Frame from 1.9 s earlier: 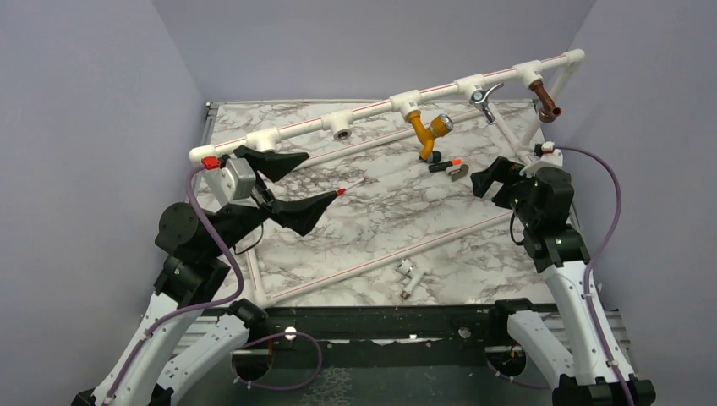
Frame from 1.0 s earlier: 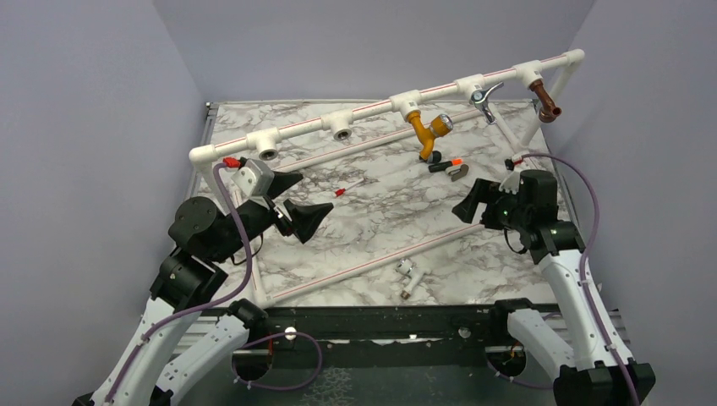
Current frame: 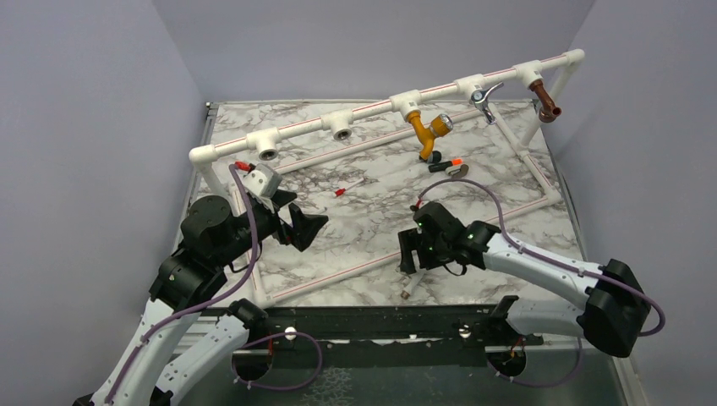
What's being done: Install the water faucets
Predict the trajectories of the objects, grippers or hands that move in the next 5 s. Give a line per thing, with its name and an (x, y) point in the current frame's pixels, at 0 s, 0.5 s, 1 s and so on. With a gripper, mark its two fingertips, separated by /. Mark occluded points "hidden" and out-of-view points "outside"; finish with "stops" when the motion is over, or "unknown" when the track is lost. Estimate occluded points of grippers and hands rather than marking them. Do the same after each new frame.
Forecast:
white faucet with chrome knob: (410, 278) (410, 278) (410, 278) (410, 277) (405, 270) (393, 252) (375, 230) (358, 224) (347, 223) stops
robot's left gripper: (300, 195)/(329, 215) (300, 197)/(329, 218) (302, 199)/(330, 219) (304, 202)/(332, 221) (305, 205)/(332, 223) (309, 219)/(336, 231) (313, 238)/(337, 244) (319, 239)/(341, 240) (329, 241)/(344, 241) (335, 241)/(341, 241) (336, 242)/(341, 242)
robot's right gripper: (402, 266)/(426, 260) (394, 267)/(417, 256) (396, 272)/(414, 260) (398, 269)/(409, 262) (396, 264)/(407, 257) (388, 248)/(400, 242) (368, 221)/(380, 217) (350, 212)/(361, 208) (339, 210)/(350, 206) (333, 216)/(344, 211) (331, 217)/(343, 212)

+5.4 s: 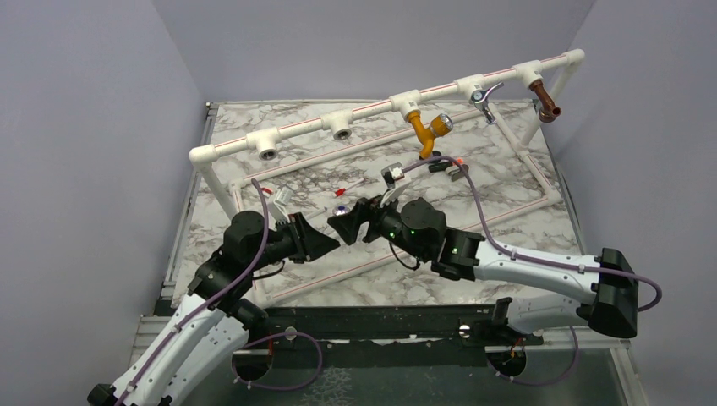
white faucet with chrome knob: (341, 227) (345, 234) (350, 243) (353, 251) (353, 253) (352, 253) (352, 253) (353, 252) (355, 250) (360, 247) (376, 210)
robot's left gripper: (335, 243)/(340, 242) (338, 248)/(342, 250) (345, 255)/(347, 259) (347, 263)/(347, 269) (346, 264)/(344, 270) (346, 264)/(345, 270) (346, 263)/(345, 269) (347, 261)/(346, 267) (347, 260)/(346, 266) (345, 242)/(348, 265) (326, 215)/(343, 239)
robot's right gripper: (330, 218)/(352, 208) (348, 238)/(367, 217) (368, 265)/(375, 233) (368, 283)/(363, 249) (359, 279)/(354, 254) (357, 273)/(353, 253) (358, 267)/(355, 252) (357, 264)/(355, 250) (356, 258)/(355, 252) (363, 253)/(363, 246) (382, 215)/(386, 210)

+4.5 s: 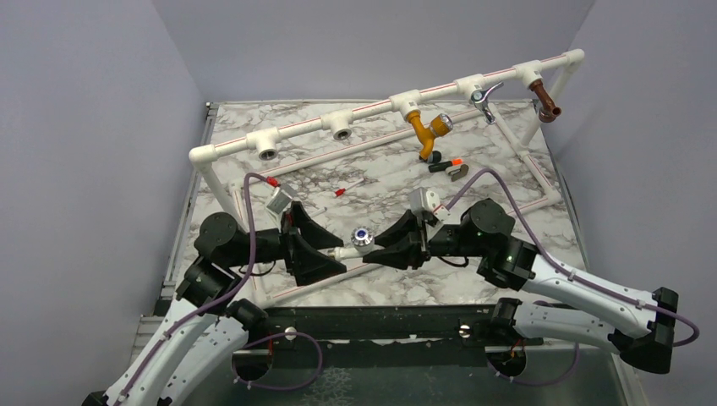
white faucet with chrome knob: (360, 247) (376, 210) (375, 181) (369, 160) (379, 151) (397, 153) (415, 153) (404, 165) (376, 188) (354, 203) (332, 208)
white pipe frame with mounted faucets: (387, 178) (387, 178) (387, 178) (387, 178) (387, 178) (396, 177) (409, 175) stops
robot's left gripper: (345, 242)/(348, 265) (327, 216)/(343, 240) (291, 164)/(322, 186) (243, 129)/(287, 130) (232, 111)/(278, 107) (212, 103)/(256, 94) (212, 111)/(254, 101) (223, 129)/(263, 120) (227, 133)/(267, 124) (225, 123)/(265, 112) (242, 110)/(282, 106)
robot's right gripper: (363, 253)/(363, 246) (382, 216)/(386, 211) (367, 190)/(372, 186) (368, 169)/(373, 165) (379, 159)/(385, 157) (396, 166)/(401, 164) (414, 160)/(420, 158) (409, 167)/(414, 165) (378, 198)/(382, 195) (358, 211)/(361, 205) (335, 218)/(340, 212)

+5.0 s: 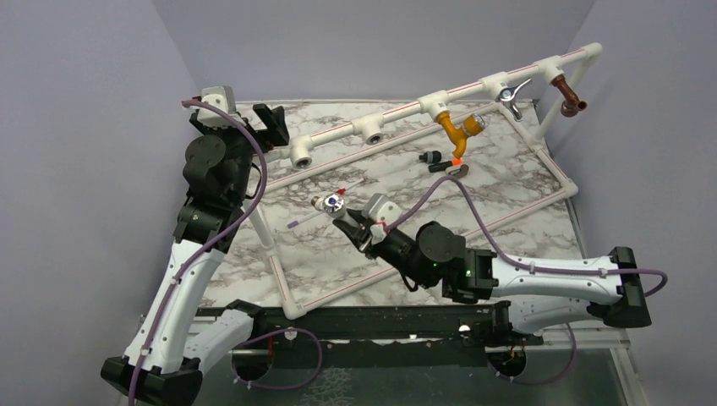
white faucet with chrome knob: (333, 209) (322, 194) (313, 186) (308, 186) (307, 186) (309, 185) stops
robot's right gripper: (337, 217)/(341, 211) (328, 200)/(334, 195) (316, 196)/(323, 191) (310, 193)/(316, 188) (315, 191)/(322, 187) (314, 191)/(321, 187) (311, 192)/(318, 189) stops

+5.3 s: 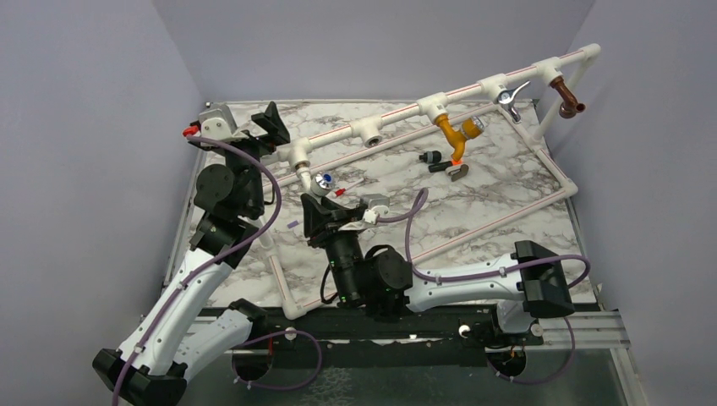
robot's right gripper: (307, 193)/(314, 193) (308, 191)/(312, 192) (309, 192)/(311, 194) (309, 191)/(308, 195) (309, 192)/(308, 196) (308, 190)/(308, 199) (308, 194)/(310, 210) (326, 195)/(328, 204) (335, 213)/(350, 201) (343, 223)/(361, 195) (323, 227)/(328, 201)

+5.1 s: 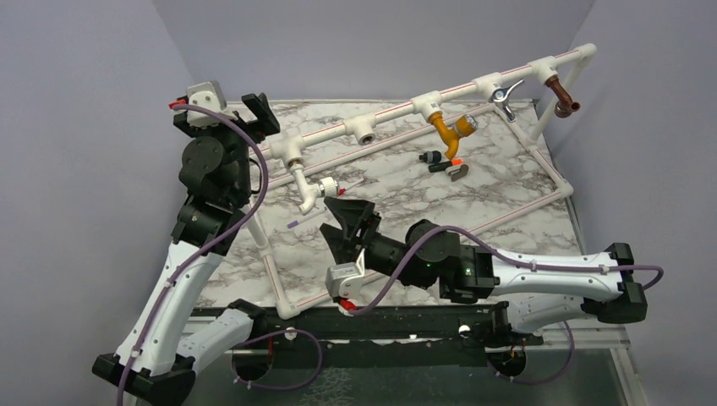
robot's left gripper: (220, 105)/(262, 93) (200, 54)/(253, 50) (164, 43)/(227, 45) (173, 42)/(236, 50) (173, 44)/(237, 52) (163, 49)/(228, 56) (165, 50)/(230, 57) (174, 49)/(238, 57) (185, 47)/(248, 56) (194, 47)/(256, 57) (196, 49)/(258, 58)
robot's right gripper: (320, 227)/(323, 202) (304, 211)/(304, 195) (301, 203)/(301, 191) (301, 191)/(302, 187) (297, 188)/(301, 183) (300, 185)/(309, 181) (305, 184)/(314, 183) (310, 180)/(315, 183) (314, 178)/(316, 183) (323, 166)/(324, 182) (320, 170)/(331, 182)

